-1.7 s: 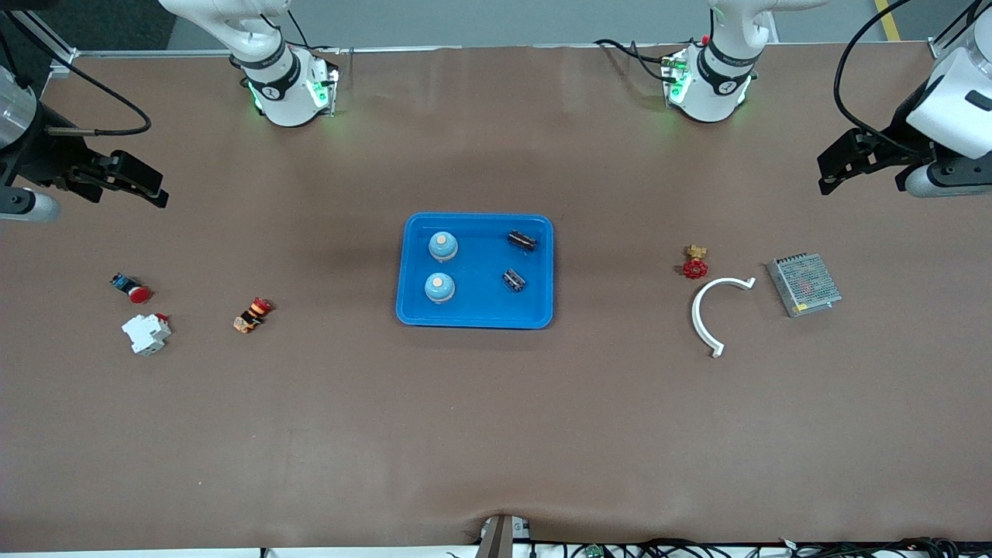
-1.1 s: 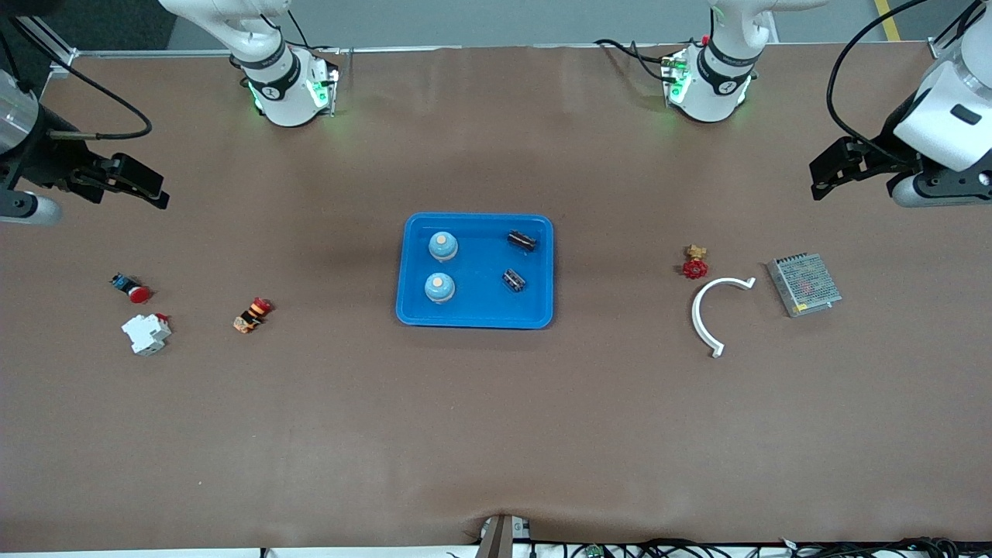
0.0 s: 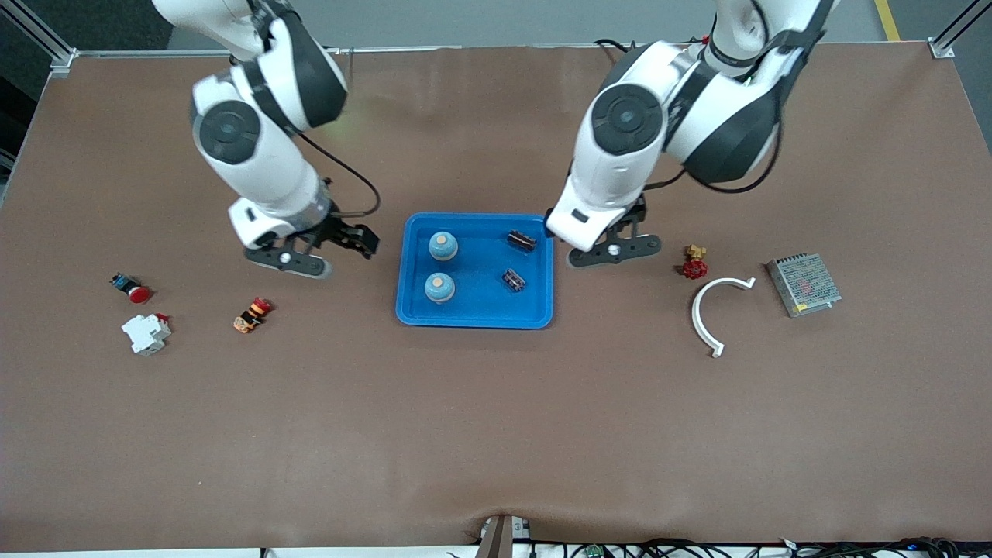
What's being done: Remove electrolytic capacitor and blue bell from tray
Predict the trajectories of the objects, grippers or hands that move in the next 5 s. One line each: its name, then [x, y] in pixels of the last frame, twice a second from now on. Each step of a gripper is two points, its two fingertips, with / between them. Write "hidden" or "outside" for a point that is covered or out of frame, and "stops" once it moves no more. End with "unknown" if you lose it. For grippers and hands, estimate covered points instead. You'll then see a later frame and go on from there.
blue bell: [440, 287] [440, 287] [440, 287] [440, 287] [440, 287] [440, 287] [440, 287] [440, 287] [431, 295] [385, 326] [355, 357]
black electrolytic capacitor: [513, 279] hidden hidden hidden hidden hidden hidden hidden hidden hidden [670, 316]
robot's left gripper: [564, 237]/[615, 228] [523, 266]/[562, 245] [502, 286]/[534, 267] [498, 293]/[524, 275] [503, 291]/[514, 283] [543, 313]/[554, 302] [619, 315]/[629, 303] [662, 321]/[670, 310] [661, 328]/[675, 308] [640, 332]/[666, 299] [563, 302]/[586, 267]
robot's right gripper: [321, 243]/[368, 253] [385, 269]/[425, 280] [409, 270]/[447, 280] [412, 274]/[450, 284] [415, 280]/[452, 289] [417, 280]/[454, 288] [419, 280]/[456, 289] [428, 285]/[455, 291] [428, 287]/[455, 293] [389, 312]/[419, 317] [342, 353]/[373, 357]

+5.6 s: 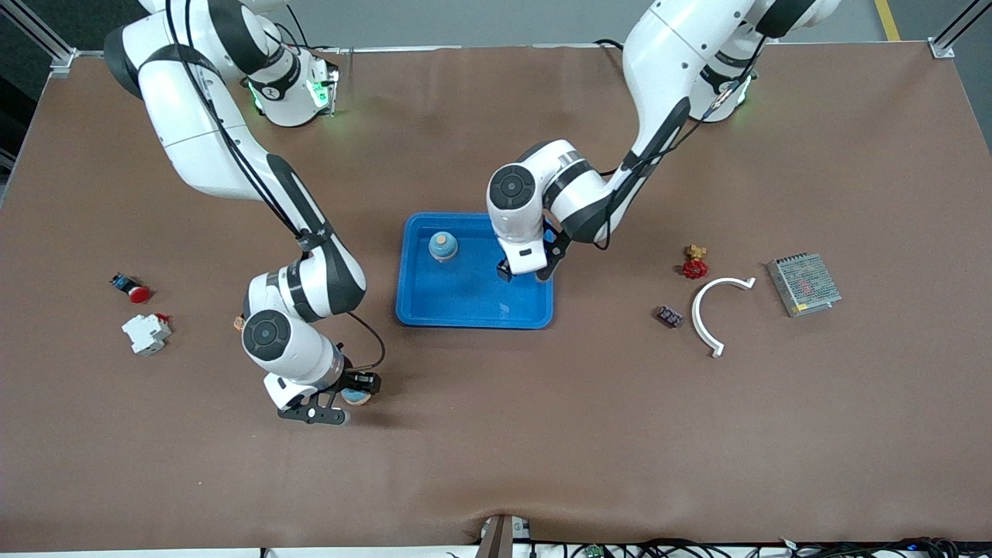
blue bell: [443, 245] [443, 245] [443, 245] [443, 245] [443, 245] [443, 245] [443, 245] [443, 245] [443, 245] [443, 245] [407, 268]
robot's left gripper: [511, 273]/[531, 241] [513, 263]/[531, 235] [516, 254]/[522, 244] [523, 278]/[530, 267] [596, 313]/[604, 301] [683, 337]/[694, 327] [746, 343]/[758, 334] [768, 343]/[780, 335] [771, 341]/[783, 334] [769, 339]/[781, 333] [767, 334]/[779, 327]
robot's right gripper: [344, 388]/[373, 391] [343, 392]/[371, 396] [335, 393]/[375, 397] [346, 362]/[388, 369] [395, 297]/[434, 306] [425, 262]/[462, 272] [428, 254]/[464, 263] [434, 244]/[469, 252] [434, 243]/[466, 250] [438, 245]/[463, 251] [401, 264]/[427, 270]

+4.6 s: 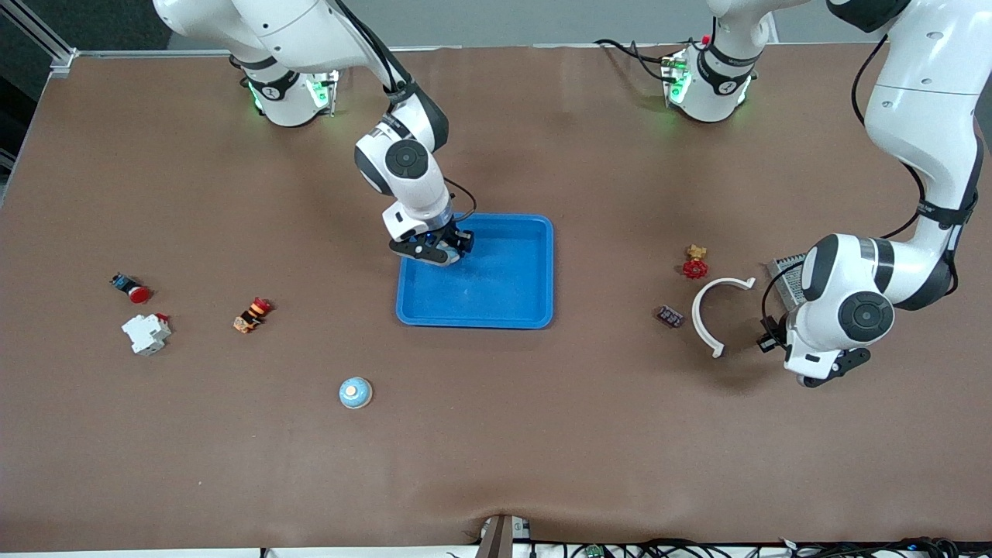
blue bell: [443, 245] [396, 275] [344, 295] [310, 308] stops
robot's left gripper: [769, 338]/[781, 332] [767, 333]/[778, 327] [763, 336]/[783, 325] [758, 353]/[797, 333] [766, 358]/[811, 343] [806, 333]/[862, 319] [824, 257]/[890, 247] [831, 208]/[899, 201] [837, 180]/[909, 176] stops
robot's right gripper: [436, 247]/[462, 253] [386, 272]/[413, 277] [332, 293]/[359, 296] [299, 309]/[326, 309] [304, 310]/[330, 310] [295, 311]/[326, 312] [286, 307]/[325, 308] [261, 304]/[305, 305] [229, 312]/[275, 316] [206, 307]/[255, 313] [173, 290]/[224, 298]

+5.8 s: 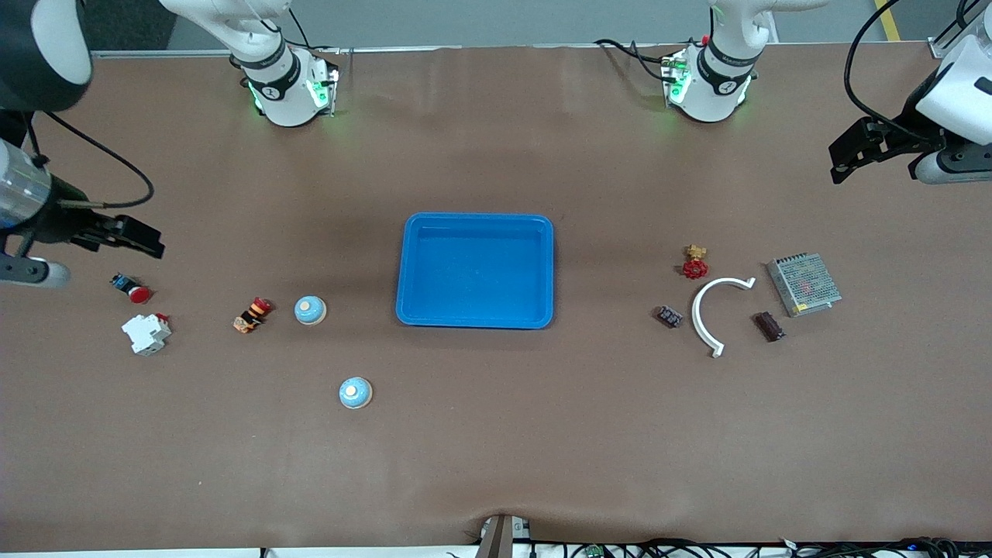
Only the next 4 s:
robot's right gripper: [101, 246]/[160, 252] [55, 202]/[119, 209] [50, 193]/[114, 200] [53, 193]/[117, 199] [64, 191]/[126, 195] stops

